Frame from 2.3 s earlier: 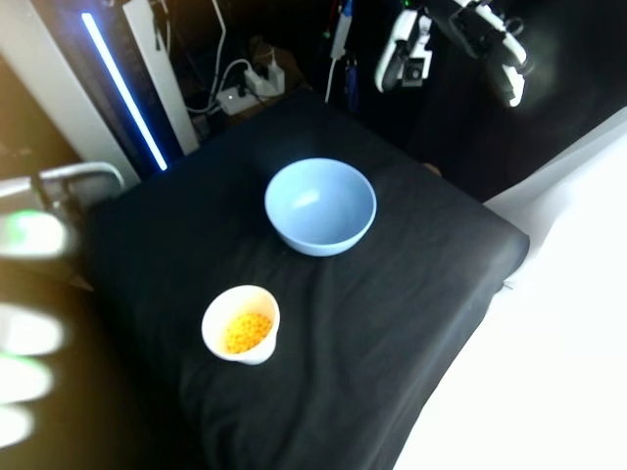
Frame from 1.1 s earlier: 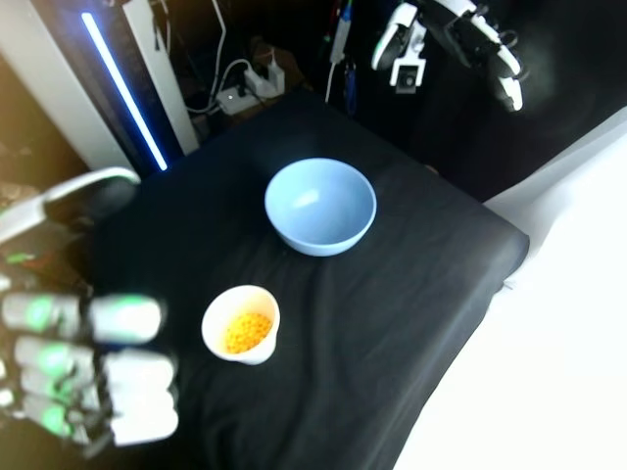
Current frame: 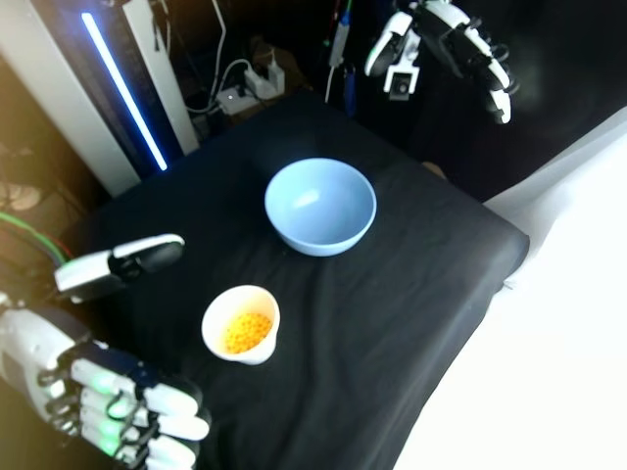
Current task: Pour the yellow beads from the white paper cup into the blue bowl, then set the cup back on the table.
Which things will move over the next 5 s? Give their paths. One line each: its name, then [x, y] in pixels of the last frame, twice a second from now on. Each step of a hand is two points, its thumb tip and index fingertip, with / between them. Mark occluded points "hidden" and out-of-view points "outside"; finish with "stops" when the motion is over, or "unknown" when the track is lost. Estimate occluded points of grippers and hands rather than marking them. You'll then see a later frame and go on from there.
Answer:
white paper cup: [242, 325] [242, 325] [242, 325] [242, 325] [242, 325] [242, 325] [241, 320] [239, 316] [243, 309] [242, 301] [241, 290]
yellow beads: [247, 333] [247, 333] [247, 333] [247, 333] [247, 333] [247, 333] [246, 329] [244, 325] [248, 319] [245, 312] [243, 304]
left robot hand: [181, 244]/[198, 401] [193, 258]/[217, 410] [205, 273]/[235, 418] [217, 287]/[254, 426] [228, 291]/[270, 417] [238, 285]/[286, 406] [236, 288]/[285, 377] [232, 293]/[280, 355] [236, 288]/[284, 346] [234, 281]/[285, 339] [230, 271]/[286, 330]
right robot hand: [369, 74]/[504, 121] [367, 78]/[500, 126] [364, 82]/[496, 130] [362, 86]/[492, 134] [360, 90]/[487, 138] [358, 95]/[482, 144] [358, 97]/[481, 146] [359, 98]/[480, 148] stops

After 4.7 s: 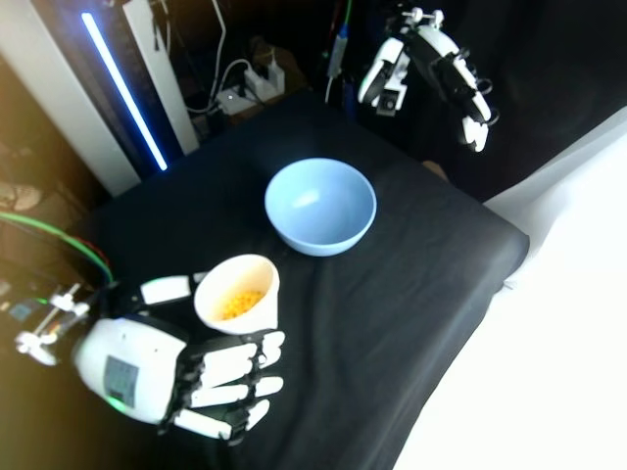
white paper cup: [239, 298] [242, 285] [256, 259] [272, 233] [289, 202] [294, 193] [304, 178] [312, 178] [317, 193] [317, 201] [315, 208]
left robot hand: [230, 279]/[283, 337] [229, 266]/[288, 326] [240, 244]/[306, 299] [252, 221]/[324, 272] [266, 196]/[341, 237] [272, 188]/[346, 226] [281, 176]/[357, 207] [286, 177]/[359, 202] [288, 198]/[359, 212] [286, 211]/[358, 221] [284, 223]/[357, 230]

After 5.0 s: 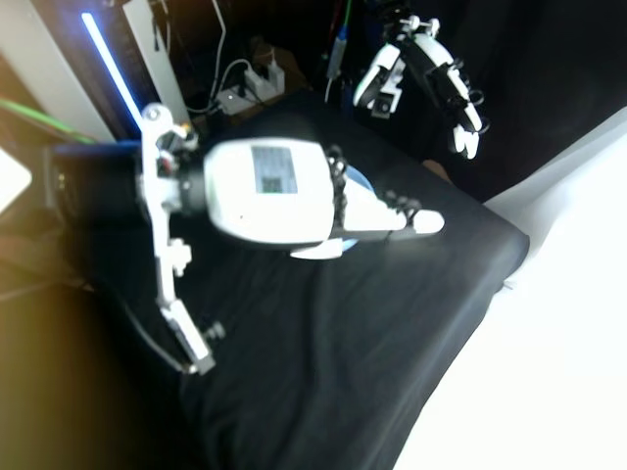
white paper cup: [315, 208] [312, 210] [309, 213] [309, 211] [307, 211] [281, 245] [245, 282] [218, 319] [214, 344] [198, 364] [194, 362]
left robot hand: [284, 223]/[357, 230] [284, 233]/[357, 238] [280, 237]/[353, 242] [281, 238]/[357, 235] [276, 242]/[357, 242] [246, 255]/[328, 288] [220, 264]/[287, 323] [204, 294]/[254, 366] [205, 313]/[245, 388] [201, 329]/[232, 405] [200, 324]/[236, 422]
right robot hand: [357, 105]/[470, 158] [357, 106]/[469, 159] [358, 108]/[469, 159] [358, 108]/[469, 159] [358, 107]/[468, 158] [358, 106]/[467, 157] [360, 106]/[468, 156] [358, 107]/[464, 157] [355, 108]/[456, 160] stops

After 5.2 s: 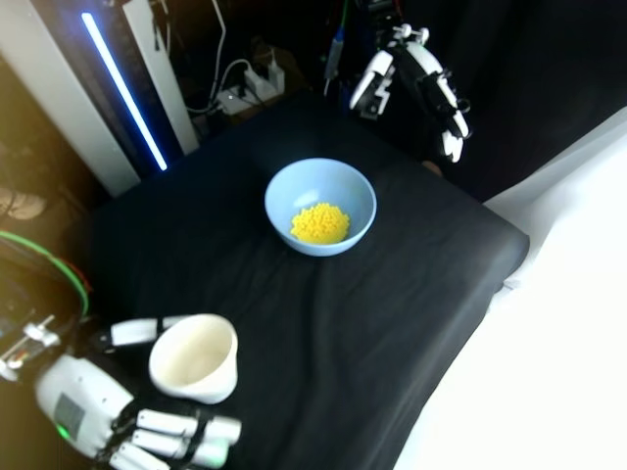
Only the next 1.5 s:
left robot hand: [200, 320]/[239, 429] [204, 305]/[227, 455] [185, 290]/[211, 453] [166, 274]/[194, 450]
right robot hand: [354, 108]/[455, 161] [354, 110]/[457, 162] [362, 91]/[478, 142] [370, 72]/[500, 122]

